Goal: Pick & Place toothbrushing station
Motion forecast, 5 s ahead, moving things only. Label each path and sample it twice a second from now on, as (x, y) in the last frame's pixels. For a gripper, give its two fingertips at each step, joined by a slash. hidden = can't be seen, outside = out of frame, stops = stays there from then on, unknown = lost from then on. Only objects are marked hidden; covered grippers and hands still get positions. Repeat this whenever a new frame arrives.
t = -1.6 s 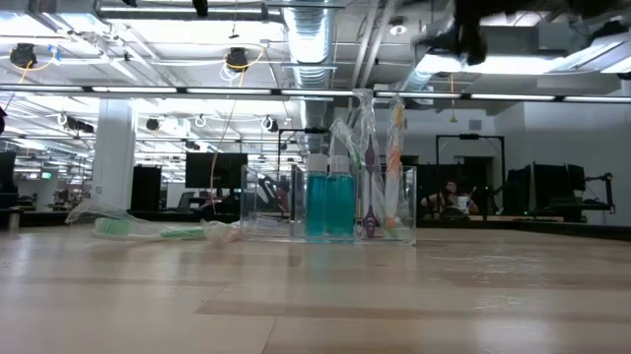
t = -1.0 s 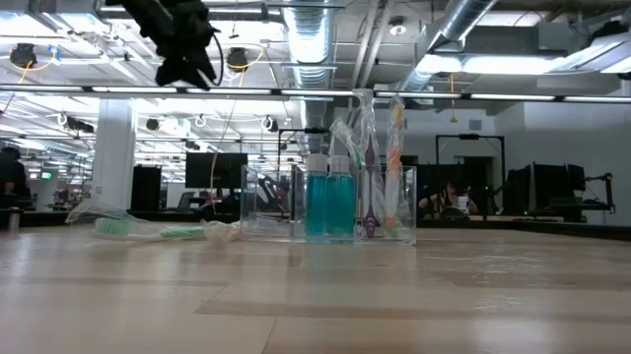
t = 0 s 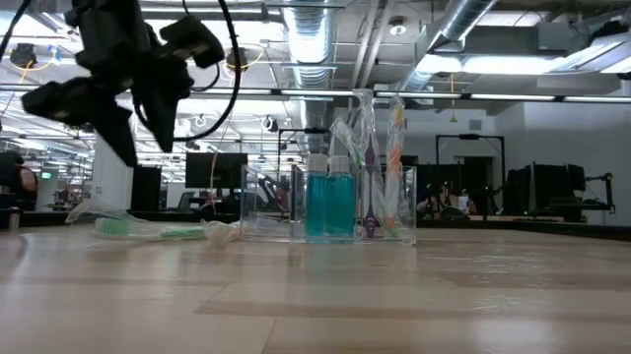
green toothbrush in clear wrapper: (150, 227) (150, 227) (150, 226) (143, 198) (135, 164) (126, 129) hidden hidden hidden (270, 50) (257, 62)
robot's left gripper: (138, 167)/(168, 154) (112, 212)/(143, 205) (96, 216)/(126, 209) (87, 248)/(121, 241) (86, 252)/(97, 250) (131, 112)/(131, 112) outside outside outside outside outside

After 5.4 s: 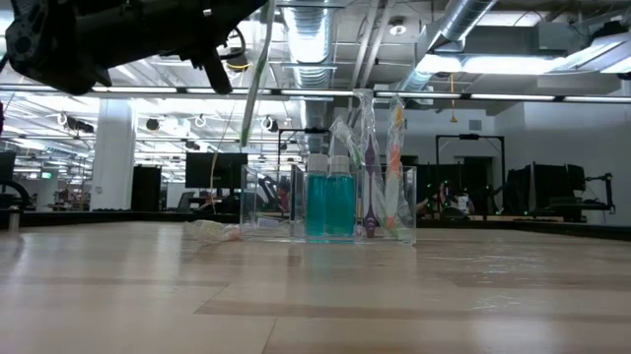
green toothbrush in clear wrapper: (261, 65) (280, 73) (282, 104) (283, 134) (286, 148) (291, 150) stops
robot's left gripper: outside (290, 2)/(290, 2) (308, 24)/(308, 24) (314, 56)/(314, 56) (302, 70)/(302, 65) (302, 66)/(295, 20) (237, 6)/outside (108, 125)/(131, 95) (156, 189)/(185, 164) (183, 221)/(217, 198) (173, 231)/(208, 210)

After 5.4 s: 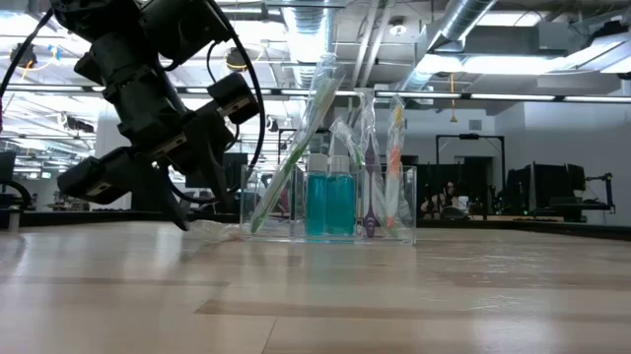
pink toothbrush in clear wrapper: (216, 232) (216, 232) (212, 233) (206, 181) hidden hidden hidden hidden hidden hidden hidden
robot's left gripper: (190, 231)/(225, 209) (199, 247)/(224, 232) (199, 235)/(200, 234) (202, 174)/(202, 174) outside outside outside outside outside outside outside

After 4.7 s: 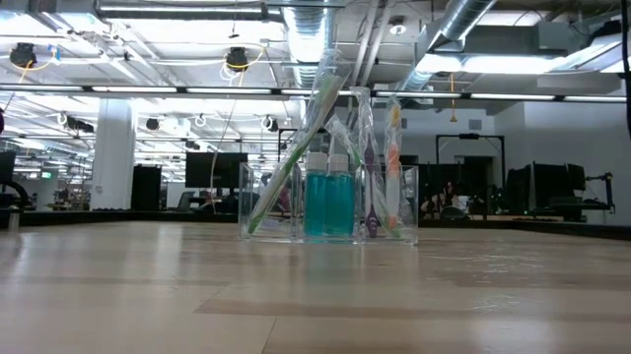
pink toothbrush in clear wrapper: hidden hidden hidden hidden hidden hidden hidden (263, 4) (276, 65) stops
robot's left gripper: outside outside outside outside outside outside (269, 17)/(268, 8) (246, 37)/(246, 28) (241, 78)/(241, 69) (253, 59)/(254, 45) (274, 54)/(273, 27)
robot's right gripper: outside outside outside outside outside outside outside outside (267, 38)/(267, 39) (270, 42)/(270, 42) (270, 35)/(270, 36)

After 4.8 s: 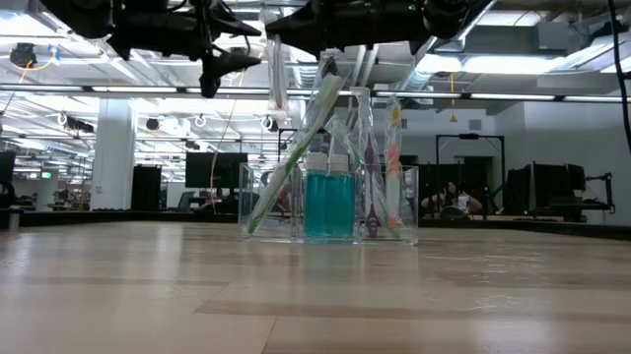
pink toothbrush in clear wrapper: (275, 63) (274, 66) (272, 63) (271, 56) (270, 51) (270, 52) (270, 53) (270, 49) (268, 39) stops
robot's left gripper: (261, 60)/(261, 35) (279, 41)/(278, 14) (277, 30)/(274, 3) (283, 30)/(279, 1) (284, 27)/(281, 1) (281, 27)/(278, 2) (283, 31)/(280, 6) (282, 22)/(281, 10) (282, 18)/(282, 16) (282, 23)/(282, 22) (280, 10)/(280, 9)
robot's right gripper: (268, 33)/(268, 34) (271, 31)/(271, 31) (271, 33)/(271, 33) (273, 33)/(273, 33) (271, 28)/(271, 28) (270, 21)/(270, 21) (270, 20)/(270, 20) (269, 15)/(269, 15) (270, 12)/(270, 16) outside/(269, 21) (279, 25)/(280, 56)

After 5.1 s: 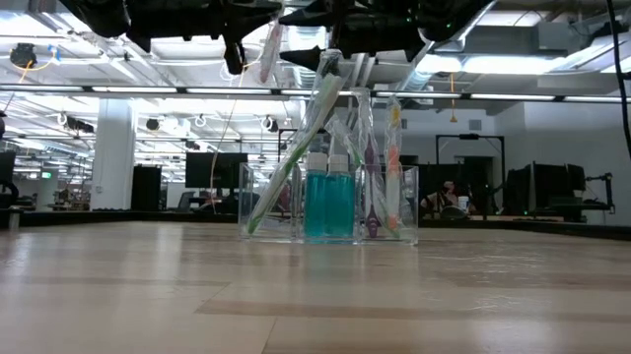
pink toothbrush in clear wrapper: (272, 42) (275, 57) (266, 95) (280, 136) (275, 167) stops
robot's left gripper: (281, 8)/(281, 7) (286, 16)/(286, 16) (271, 57)/(271, 57) (293, 80)/(293, 80) (298, 120)/(298, 120) (297, 123)/(296, 113) (295, 99)/(294, 71) (250, 166)/(260, 146) (267, 204)/(281, 181) (278, 203)/(293, 184) (266, 210)/(283, 192)
robot's right gripper: (283, 29)/(284, 59) (308, 25)/(309, 50) outside/(324, 24) outside/(320, 18) outside/(317, 10) outside/(317, 4) outside outside outside outside outside

